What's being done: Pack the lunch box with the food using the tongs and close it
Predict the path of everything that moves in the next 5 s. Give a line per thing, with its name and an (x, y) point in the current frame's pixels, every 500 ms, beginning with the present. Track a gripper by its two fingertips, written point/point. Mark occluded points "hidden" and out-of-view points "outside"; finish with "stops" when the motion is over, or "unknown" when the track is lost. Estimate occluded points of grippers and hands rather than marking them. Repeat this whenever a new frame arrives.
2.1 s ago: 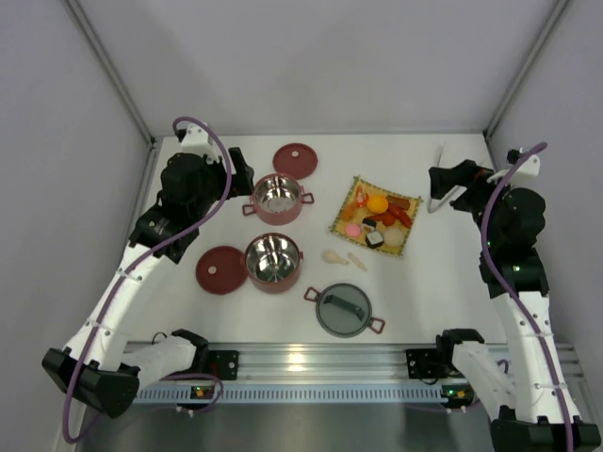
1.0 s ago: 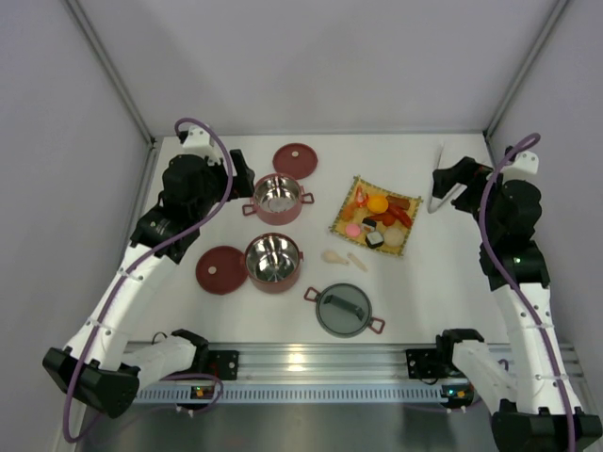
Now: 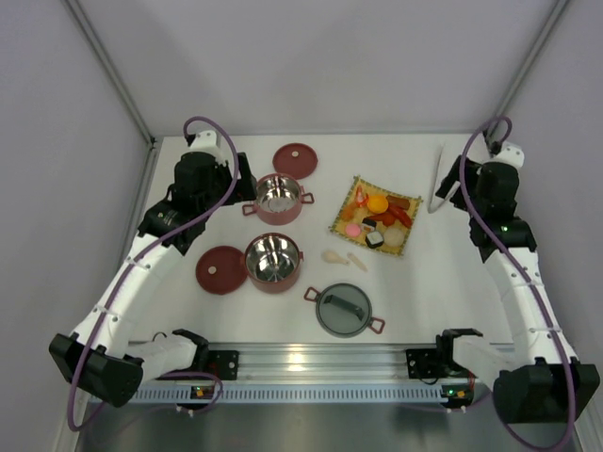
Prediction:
robot's right gripper: (445, 180)/(475, 192) (441, 156)/(473, 169) (437, 169)/(465, 181) (433, 177)/(460, 188) (432, 185)/(459, 196) (432, 190)/(455, 199) (434, 188)/(452, 197) (438, 196)/(446, 200) (442, 191)/(454, 196) (438, 203)/(449, 207) (430, 198)/(457, 209)

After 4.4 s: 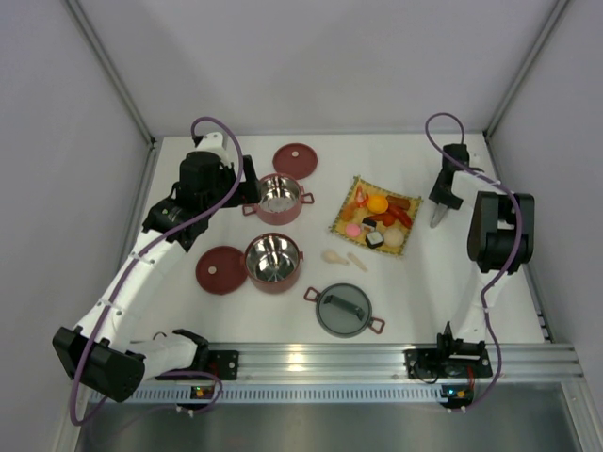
metal tongs: (449, 190) (449, 190) (449, 189) (451, 186) (459, 176) (466, 166) (450, 172) (408, 187) (365, 209) (359, 220) (358, 228)
robot's right gripper: (438, 203)/(449, 207) (431, 198)/(456, 208) (429, 197)/(457, 209) (432, 199)/(451, 207) (438, 206)/(450, 211) (452, 181)/(466, 187) (439, 181)/(453, 186) (401, 194)/(415, 196) (362, 221)/(375, 220) (359, 229)/(374, 229) (354, 238)/(368, 237)

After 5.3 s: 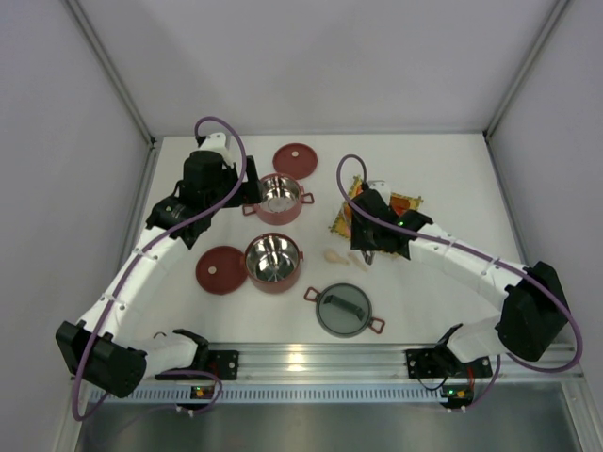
metal tongs: (357, 231) (357, 231) (357, 232) (357, 231) (351, 231) (335, 234) (316, 252) (311, 263) (321, 255) (336, 238) (371, 212)
orange fried food piece: (350, 211) (350, 210) (350, 210) (350, 207) (341, 204) (314, 204) (287, 225) (277, 243) (280, 255) (285, 266) (285, 266)
robot's right gripper: (355, 241)/(368, 241) (356, 241)/(365, 241) (357, 239)/(365, 239) (357, 239)/(366, 239) (356, 237)/(365, 236) (341, 238)/(350, 236) (320, 263)/(328, 259) (316, 273)/(323, 269) (312, 276)/(324, 269) (334, 251)/(348, 245) (368, 220)/(383, 219)

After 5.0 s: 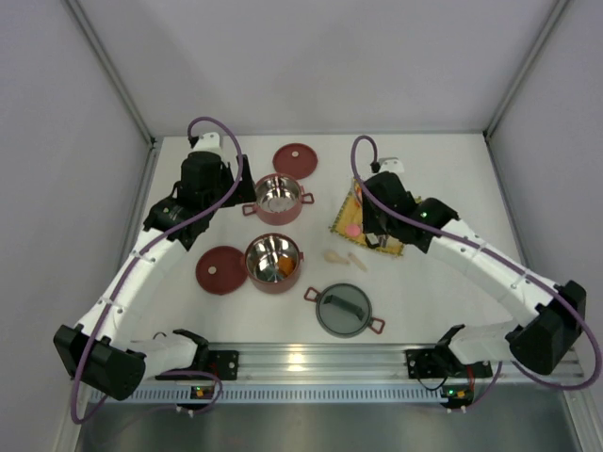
metal tongs: (371, 213) (369, 200) (369, 200) (370, 203) (371, 205) (372, 206) (371, 207) (370, 208) (370, 209) (368, 212) (368, 215)
robot's right gripper: (368, 220)/(383, 219) (364, 211)/(377, 209) (364, 209)/(376, 208) (365, 217)/(377, 216) (368, 217)/(379, 215) (368, 217)/(377, 216) (367, 219)/(373, 218) (368, 218)/(378, 217) (367, 220)/(376, 219) (367, 223)/(376, 221) (368, 225)/(375, 224)

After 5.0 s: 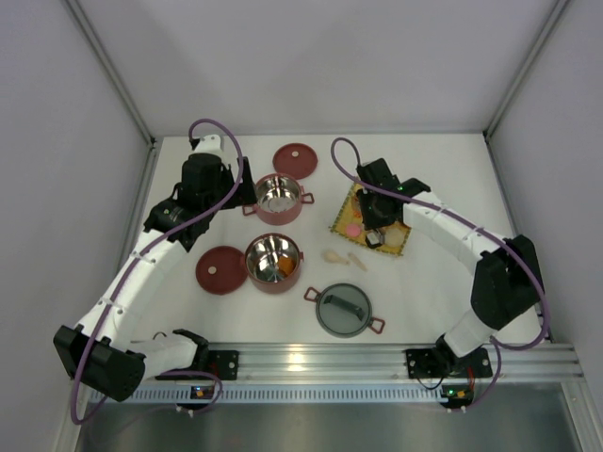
metal tongs: (367, 216) (346, 229) (324, 242) (311, 249) (313, 246) (316, 244) (390, 219) (410, 228) stops
red and white toy shrimp: (357, 202) (327, 215) (297, 228) (278, 238) (275, 246) (271, 254) stops
robot's right gripper: (368, 225)/(375, 224) (372, 209)/(378, 208) (335, 231)/(341, 228) (308, 268)/(313, 264) (305, 270)/(314, 264) (319, 254)/(329, 248) (386, 226)/(398, 224) (413, 241)/(425, 241) (412, 244)/(424, 243) (411, 242)/(423, 242) (410, 245)/(419, 244)

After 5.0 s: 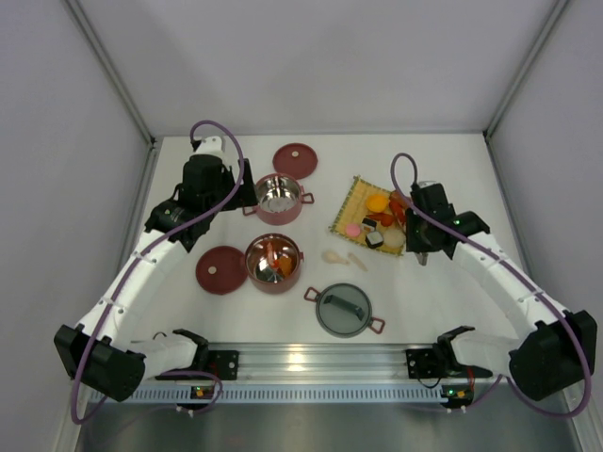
metal tongs: (409, 230) (412, 224) (390, 222) (344, 246) (319, 265) (321, 254) (351, 220) (385, 204) (407, 203) (407, 204) (405, 210)
red toy sausage: (399, 210) (397, 203) (364, 197) (305, 226) (278, 250) (277, 265) (277, 274) stops
robot's right gripper: (410, 244)/(419, 244) (414, 232)/(422, 232) (401, 222)/(409, 221) (341, 251)/(348, 247) (322, 273)/(329, 268) (320, 271)/(331, 264) (342, 233)/(356, 229) (406, 212)/(421, 212) (405, 213)/(419, 213) (403, 215)/(416, 215) (402, 219)/(415, 219)

